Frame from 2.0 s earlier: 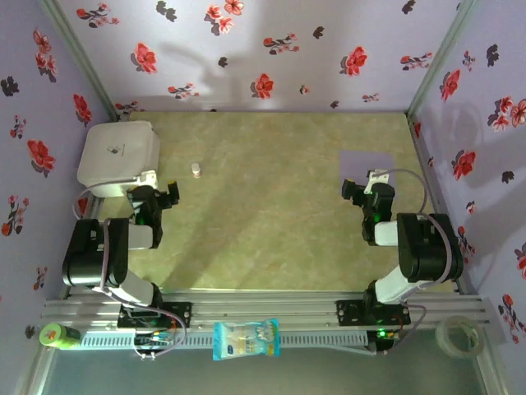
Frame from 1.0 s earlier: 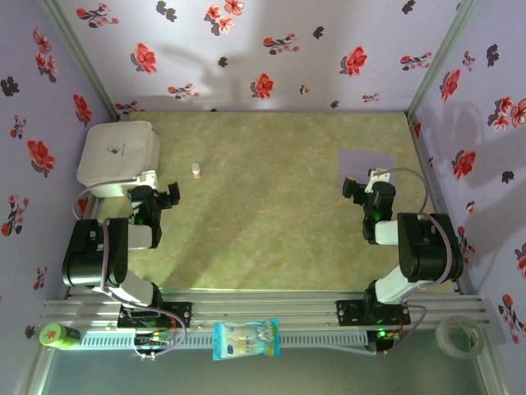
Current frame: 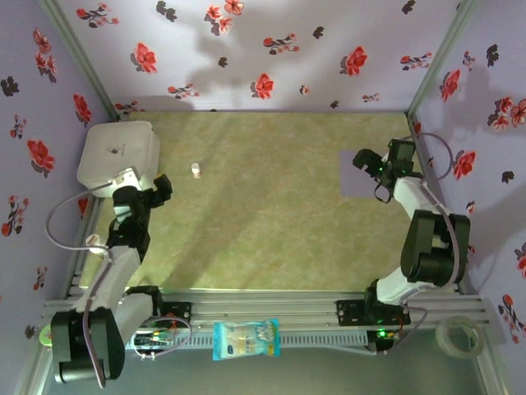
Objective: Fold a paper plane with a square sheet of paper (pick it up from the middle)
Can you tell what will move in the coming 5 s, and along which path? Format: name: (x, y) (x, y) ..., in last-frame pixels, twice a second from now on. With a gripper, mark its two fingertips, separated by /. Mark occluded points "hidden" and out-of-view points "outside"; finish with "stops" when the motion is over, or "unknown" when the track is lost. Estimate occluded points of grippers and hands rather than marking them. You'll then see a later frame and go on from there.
purple square paper sheet: (367, 174) (367, 174) (348, 183) (328, 193) (308, 202) (308, 204) (301, 207) (281, 214) (268, 221) stops
robot's left gripper: (131, 187)/(160, 176) (190, 186)/(213, 182) (228, 192)/(252, 193) (222, 189)/(248, 189) (218, 187)/(245, 186) (233, 195)/(259, 194) (230, 197)/(256, 194) (208, 198)/(234, 191) (214, 197)/(238, 191) (247, 201)/(269, 199) (252, 215)/(276, 217)
robot's right gripper: (360, 159)/(382, 174) (353, 164)/(371, 178) (345, 171)/(360, 185) (325, 180)/(341, 191) (290, 202)/(307, 213) (306, 187)/(323, 199) (302, 196)/(319, 207) (280, 206)/(295, 219) (271, 209)/(286, 224) (311, 198)/(327, 215) (312, 202)/(329, 219)

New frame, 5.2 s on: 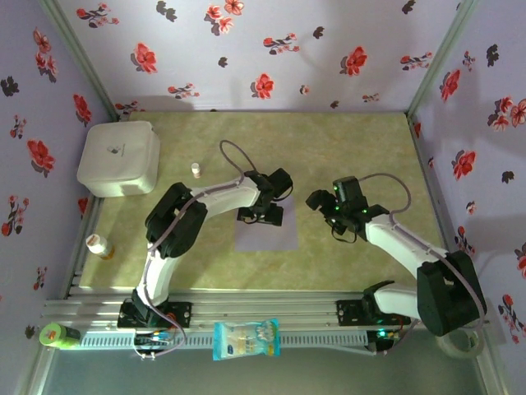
purple square paper sheet: (266, 222) (264, 223) (264, 223) (264, 223) (264, 223) (264, 223) (264, 223) (265, 221) (268, 220) (284, 214) (285, 216)
robot's left gripper: (248, 218)/(273, 221) (246, 216)/(270, 223) (249, 210)/(274, 214) (250, 214)/(275, 214) (251, 218)/(275, 217) (251, 220)/(275, 219) (251, 219)/(274, 219) (258, 218)/(271, 218) (266, 213)/(275, 213) (286, 207)/(293, 205) (280, 213)/(287, 210)
robot's right gripper: (312, 202)/(329, 219) (312, 204)/(330, 221) (312, 204)/(330, 221) (311, 206)/(332, 223) (310, 206)/(331, 222) (309, 207)/(330, 223) (309, 207)/(330, 223) (309, 206)/(330, 223) (316, 202)/(338, 218) (325, 194)/(348, 210) (310, 193)/(329, 209)

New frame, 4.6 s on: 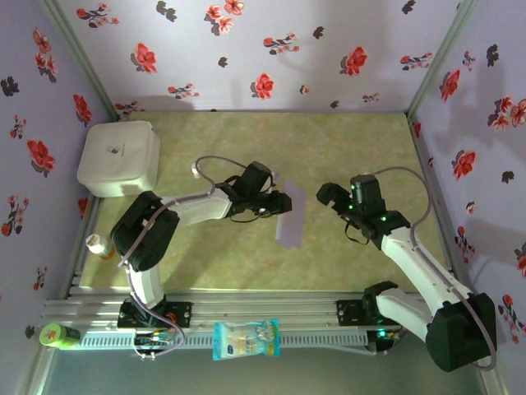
purple square paper sheet: (288, 213) (284, 217) (279, 219) (274, 221) stops
robot's left gripper: (284, 209)/(291, 207) (279, 214)/(285, 211) (268, 217)/(278, 212) (258, 217)/(271, 213) (254, 219)/(266, 215) (253, 220)/(266, 216) (253, 220)/(266, 215) (253, 220)/(266, 215) (253, 220)/(266, 216) (254, 219)/(268, 214) (255, 223)/(267, 218)
robot's right gripper: (323, 193)/(345, 209) (307, 195)/(326, 211) (302, 199)/(320, 214) (299, 199)/(317, 215) (295, 202)/(314, 217) (294, 204)/(312, 219) (292, 206)/(308, 219) (288, 214)/(293, 217) (282, 226)/(282, 226) stops

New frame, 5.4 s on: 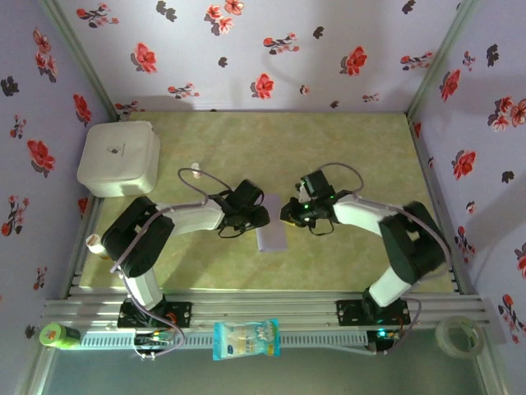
robot's right gripper: (282, 218)/(285, 220) (314, 207)/(318, 209) (313, 207)/(317, 211) (311, 209)/(315, 213) (310, 209)/(314, 213) (309, 210)/(313, 214) (307, 210)/(312, 214) (304, 214)/(308, 218) (299, 216)/(303, 220) (293, 217)/(297, 219) (287, 219)/(287, 219)

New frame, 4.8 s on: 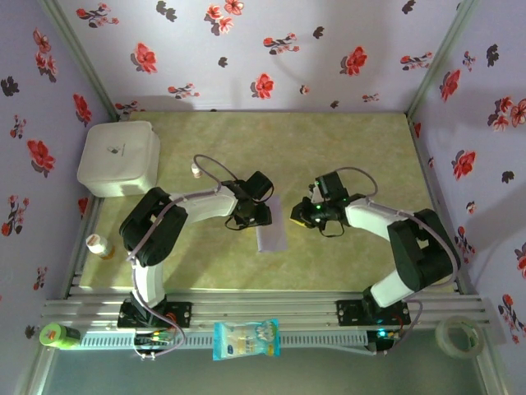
robot's left gripper: (252, 224)/(266, 222) (252, 224)/(266, 222) (252, 224)/(266, 222) (253, 223)/(267, 220) (262, 208)/(264, 207) (268, 217)/(268, 217) (264, 224)/(264, 224) (269, 221)/(269, 221) (264, 233)/(264, 233) (267, 228)/(268, 227) (267, 239)/(269, 238)
robot's right gripper: (291, 218)/(294, 219) (283, 221)/(283, 221) (277, 222)/(277, 222) (278, 222)/(278, 222) stops

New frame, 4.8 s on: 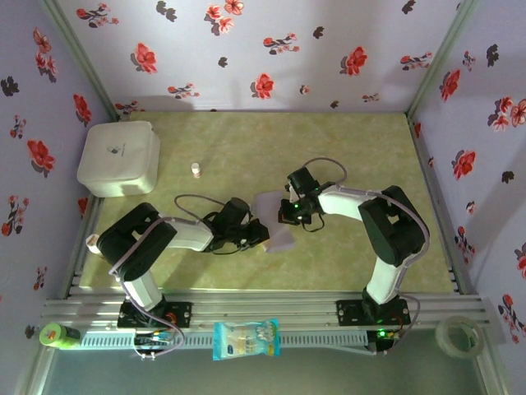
robot's left gripper: (269, 238)/(270, 237) (267, 243)/(268, 242) (272, 241)/(272, 241) (270, 249)/(270, 248) (267, 256)/(267, 256) (258, 223)/(258, 223) (264, 217)/(264, 217) (262, 217)/(262, 216) (262, 212)/(262, 212) (261, 209)/(262, 209) (259, 205)/(260, 205)

